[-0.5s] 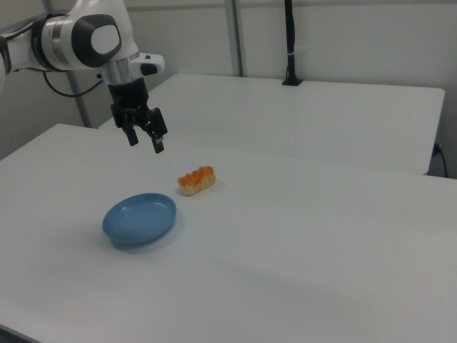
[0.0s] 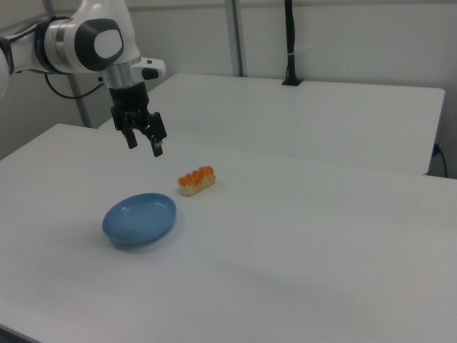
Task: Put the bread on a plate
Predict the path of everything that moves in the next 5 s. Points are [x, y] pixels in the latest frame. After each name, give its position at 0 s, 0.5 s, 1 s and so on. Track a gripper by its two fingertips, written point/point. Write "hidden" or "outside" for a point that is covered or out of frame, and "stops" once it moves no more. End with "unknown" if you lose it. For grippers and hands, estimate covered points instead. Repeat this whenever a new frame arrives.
orange-topped bread roll: [196, 181] [196, 181] [196, 181] [196, 181] [196, 176] [194, 160] [193, 145] [173, 159] [147, 185] [131, 204] [136, 210]
gripper: [158, 155]/[134, 148] [167, 151]/[144, 143] [192, 150]/[173, 139] [201, 173]/[184, 163] [203, 187]/[187, 178] [199, 185]/[192, 182] [199, 160]/[192, 156] [170, 129]/[162, 126] [141, 172]/[131, 170] [138, 213]/[127, 211] [146, 222]/[128, 217]

